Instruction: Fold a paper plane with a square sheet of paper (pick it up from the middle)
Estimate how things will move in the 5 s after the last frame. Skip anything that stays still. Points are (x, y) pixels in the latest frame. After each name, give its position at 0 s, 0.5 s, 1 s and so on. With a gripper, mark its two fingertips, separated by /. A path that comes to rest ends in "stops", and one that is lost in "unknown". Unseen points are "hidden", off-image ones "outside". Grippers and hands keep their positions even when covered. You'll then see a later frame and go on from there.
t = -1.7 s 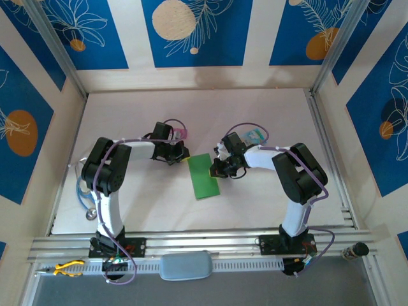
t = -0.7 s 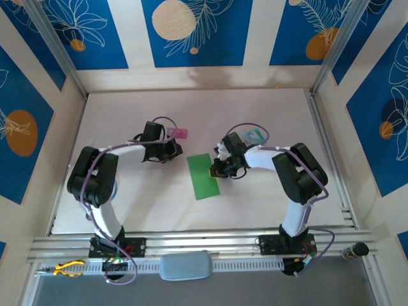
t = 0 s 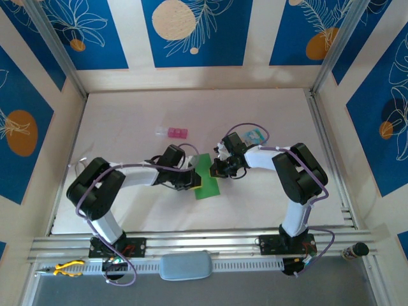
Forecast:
robot's left gripper: (201, 186)/(202, 185) (195, 196)/(197, 195) (189, 166)/(192, 165) (195, 159)/(197, 158) (194, 163)/(196, 163) stops
robot's right gripper: (213, 176)/(213, 176) (213, 176)/(213, 176) (211, 170)/(215, 171) (224, 182)/(229, 183) (221, 189)/(227, 191) (219, 193)/(225, 195) (218, 194)/(224, 196) (218, 193)/(224, 195) stops

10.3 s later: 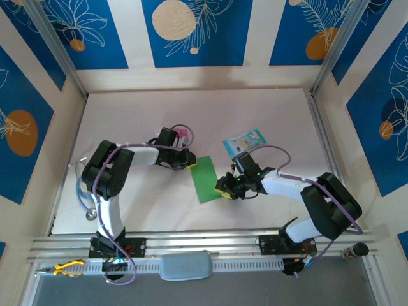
green folded paper: (206, 179) (206, 179) (206, 179) (206, 179) (206, 179) (207, 179) (206, 176) (203, 173) (198, 170) (194, 167) (193, 167)
robot's left gripper: (195, 165)/(197, 164) (195, 165)/(197, 164) (195, 165)/(197, 164) (195, 165)/(197, 164) (195, 165)/(197, 164) (197, 164)/(200, 163) (198, 159)/(202, 158) (185, 147)/(191, 146) (178, 154)/(185, 153) (180, 161)/(186, 161) (189, 174)/(195, 179)
robot's right gripper: (217, 189)/(223, 192) (220, 190)/(225, 194) (220, 192)/(226, 195) (218, 190)/(223, 194) (214, 185)/(219, 189) (214, 185)/(218, 188) (213, 181)/(216, 183) (211, 179)/(212, 180) (201, 170)/(204, 173) (200, 169)/(202, 171) (201, 171)/(201, 171)

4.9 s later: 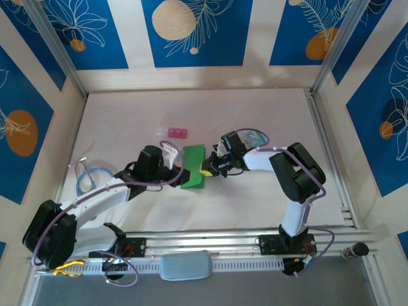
green folded paper: (193, 167) (194, 167) (194, 168) (195, 168) (197, 169) (203, 172) (207, 175) stops
robot's left gripper: (185, 171)/(191, 174) (196, 179)/(202, 190) (199, 175)/(204, 183) (199, 175)/(203, 181) (200, 180)/(200, 180) (206, 178)/(206, 178) (209, 179)/(210, 180) (210, 179)/(210, 180) (209, 180)/(210, 180) (208, 178)/(208, 178) (207, 178)/(207, 178)
robot's right gripper: (201, 171)/(201, 171) (200, 170)/(201, 170) (201, 171)/(202, 172) (202, 171)/(202, 172) (202, 172)/(203, 172) (212, 167)/(217, 171) (222, 181)/(223, 181) (216, 190)/(216, 190) (214, 189)/(214, 189) (216, 188)/(216, 188) (217, 188)/(217, 188)

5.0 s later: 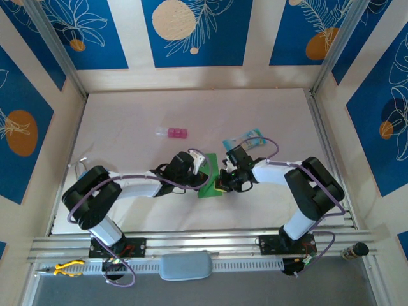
robot's right gripper: (217, 188)/(217, 188) (218, 188)/(218, 188) (218, 188)/(218, 188) (218, 188)/(218, 188) (218, 188)/(218, 188) (219, 188)/(219, 188) (219, 188)/(219, 188) (219, 188)/(219, 188) (218, 187)/(219, 188) (218, 178)/(219, 178) (212, 179)/(212, 179)

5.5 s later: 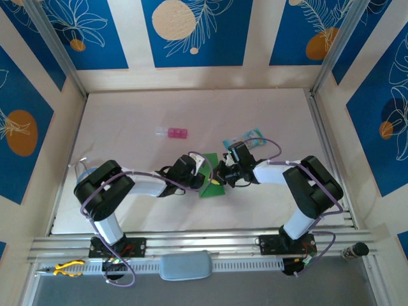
robot's left gripper: (202, 178)/(202, 178) (202, 178)/(202, 178) (202, 178)/(203, 178) (202, 178)/(203, 178) (202, 178)/(203, 178) (202, 178)/(203, 178) (202, 178)/(203, 178) (202, 178)/(203, 178) (199, 177)/(204, 179) (206, 179)/(207, 179) (209, 191)/(210, 192)
robot's right gripper: (209, 179)/(209, 179) (209, 179)/(209, 179) (212, 180)/(212, 180) (214, 177)/(214, 177) (215, 172)/(215, 172) (219, 173)/(219, 173) (221, 168)/(221, 168) (212, 177)/(212, 177) stops

